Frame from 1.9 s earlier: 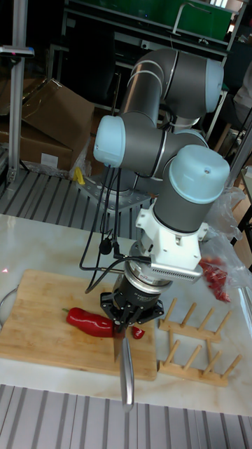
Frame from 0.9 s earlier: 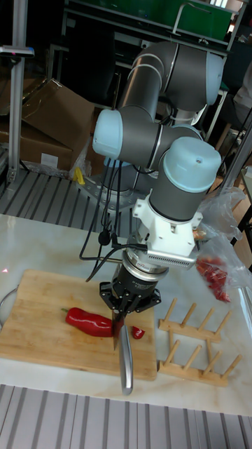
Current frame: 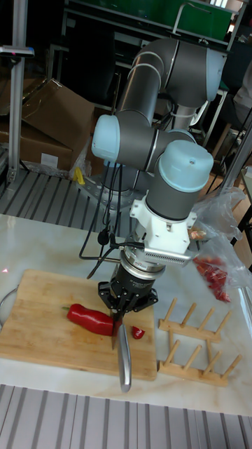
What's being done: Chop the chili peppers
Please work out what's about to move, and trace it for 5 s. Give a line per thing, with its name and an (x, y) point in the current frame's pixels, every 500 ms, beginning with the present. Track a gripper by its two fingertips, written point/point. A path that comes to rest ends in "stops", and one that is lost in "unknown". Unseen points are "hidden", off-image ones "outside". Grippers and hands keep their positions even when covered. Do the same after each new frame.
steel knife: (121, 349) (123, 350) (126, 354) (129, 357) (132, 359) (132, 354) (132, 349) (130, 349) (127, 349) (124, 353) (122, 353)
red chili pepper: (94, 321) (95, 321) (96, 323) (98, 324) (99, 325) (98, 325) stops
large red chili slice: (109, 327) (110, 327) (112, 329) (114, 330) stops
black two-finger gripper: (116, 320)/(119, 321) (117, 321)/(121, 322) (120, 324)/(124, 325) (123, 327)/(127, 328) (126, 328)/(129, 329) (125, 324)/(129, 324) (124, 319)/(128, 319) (122, 318)/(126, 319) (120, 318)/(123, 319) (118, 322)/(121, 323) (116, 322)/(119, 323)

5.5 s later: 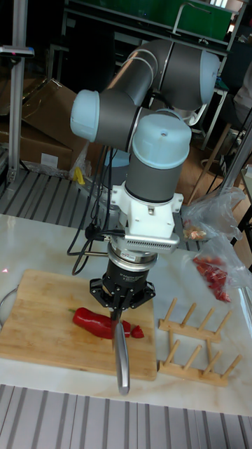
steel knife: (120, 349) (120, 344) (120, 339) (119, 340) (119, 341) (118, 342) (118, 344) (118, 347) (118, 350) (117, 349) (117, 347)
red chili pepper: (97, 324) (97, 325) (96, 325) (96, 325) (96, 325) (96, 325) (96, 326) (97, 328) (97, 330) (97, 328) (97, 326)
black two-finger gripper: (114, 320)/(117, 321) (114, 316)/(118, 316) (115, 311)/(118, 312) (114, 312)/(117, 313) (113, 314)/(116, 314) (113, 314)/(116, 314) (113, 316)/(117, 317) (114, 319)/(117, 320) (114, 322)/(118, 323) (114, 321)/(118, 322) (114, 319)/(118, 320)

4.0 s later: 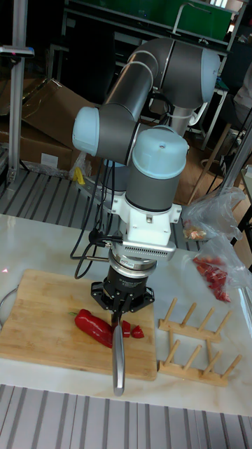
red chili pepper: (97, 330) (97, 328) (97, 326) (96, 324) (96, 324) (96, 324) (96, 324) (96, 327) (95, 328) (94, 327) (93, 326)

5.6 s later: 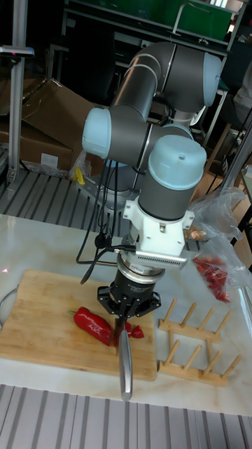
steel knife: (124, 355) (120, 352) (116, 349) (112, 348) (106, 351) (103, 353) (105, 354) (106, 356) (106, 358) (106, 360) (109, 358)
large red chili slice: (118, 338) (120, 339) (122, 339) (123, 340) stops
black two-finger gripper: (119, 327)/(122, 328) (116, 323)/(119, 324) (112, 319)/(116, 320) (109, 318)/(112, 319) (105, 322)/(109, 323) (104, 324)/(107, 325) (105, 325)/(109, 326) (106, 327)/(109, 328) (106, 328)/(110, 329) (106, 329)/(110, 330) (108, 327)/(112, 328)

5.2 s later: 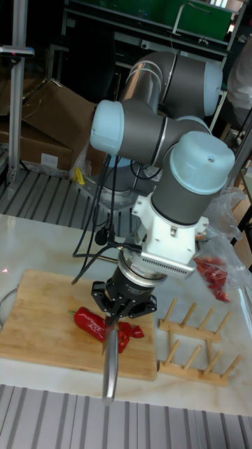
steel knife: (110, 357) (110, 357) (109, 359) (108, 360) (107, 362) (106, 362) (106, 363) (105, 363) (104, 363) stops
black two-finger gripper: (109, 326)/(113, 327) (109, 326)/(113, 327) (108, 327)/(112, 328) (107, 329)/(111, 330) (106, 330)/(109, 331) (105, 331)/(109, 332) (105, 331)/(108, 332) (104, 331)/(108, 332) stops

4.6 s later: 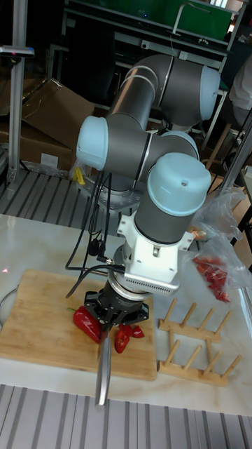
red chili pepper: (89, 326) (89, 326) (89, 326) (91, 326) (93, 326) (95, 325) (93, 326) (89, 327) (87, 326) (86, 324) (85, 322)

